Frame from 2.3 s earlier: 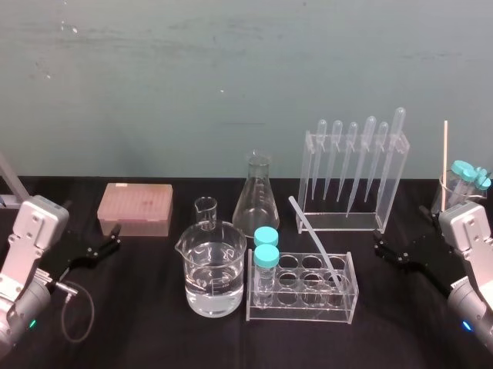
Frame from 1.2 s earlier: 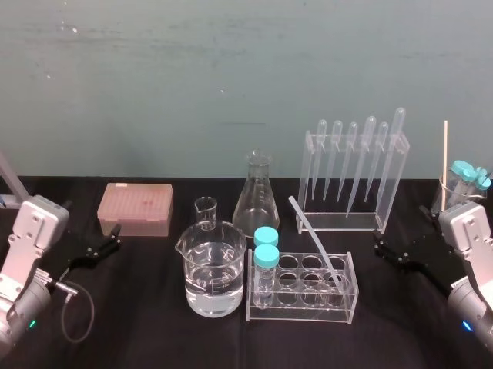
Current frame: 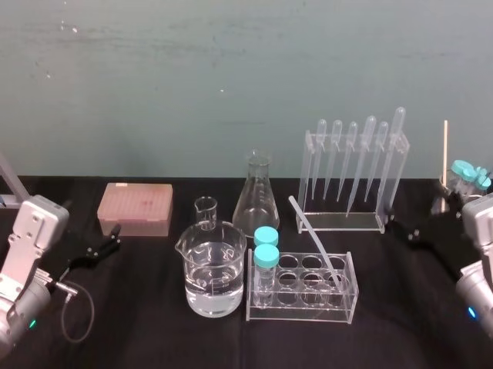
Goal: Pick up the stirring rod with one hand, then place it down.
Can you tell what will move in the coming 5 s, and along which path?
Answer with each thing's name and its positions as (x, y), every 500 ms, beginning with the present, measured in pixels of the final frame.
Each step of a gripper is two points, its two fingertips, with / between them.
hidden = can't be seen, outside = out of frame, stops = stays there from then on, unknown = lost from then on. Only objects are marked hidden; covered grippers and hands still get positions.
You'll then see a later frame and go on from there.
translucent white stirring rod: (317, 244) (317, 244) (317, 244) (317, 244) (317, 244) (317, 244) (317, 243) (319, 244) (324, 208) (338, 156) (342, 151)
robot's right gripper: (385, 203)/(431, 184) (332, 179)/(379, 146) (292, 210)/(330, 177) (279, 223)/(311, 194) (278, 226)/(309, 200) (279, 224)/(307, 200) (287, 218)/(301, 206) (295, 214)/(298, 212) (302, 189)/(305, 187) (329, 113)/(333, 111) (335, 127)/(338, 125)

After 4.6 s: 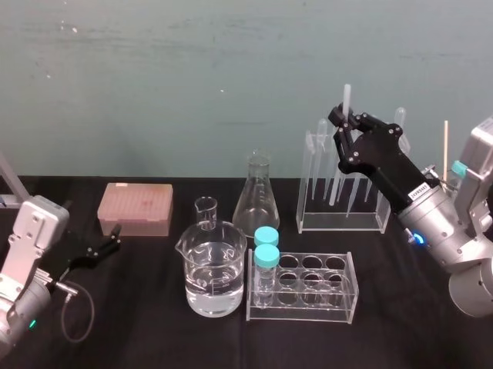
translucent white stirring rod: (341, 145) (342, 153) (343, 160) (344, 165) stops
robot's right gripper: (332, 109)/(336, 107) (335, 129)/(339, 127) stops

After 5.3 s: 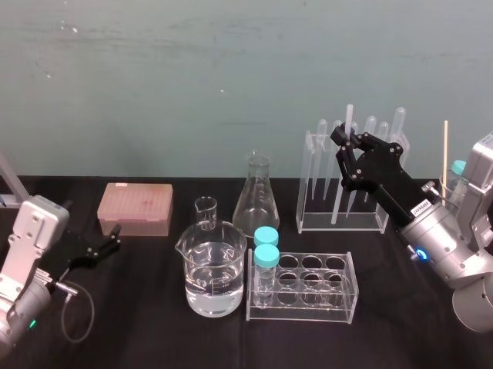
translucent white stirring rod: (344, 165) (342, 165) (340, 186) (336, 201) (331, 213) (325, 225) (322, 233) (321, 237) (320, 241) stops
robot's right gripper: (335, 128)/(338, 126) (333, 128)/(337, 126) (328, 149)/(332, 146) (320, 168)/(324, 166) (317, 179)/(320, 177) (306, 195)/(309, 192) (303, 201)/(306, 198) (299, 201)/(307, 195) (290, 206)/(312, 188) (296, 180)/(330, 155) (351, 157)/(392, 139)

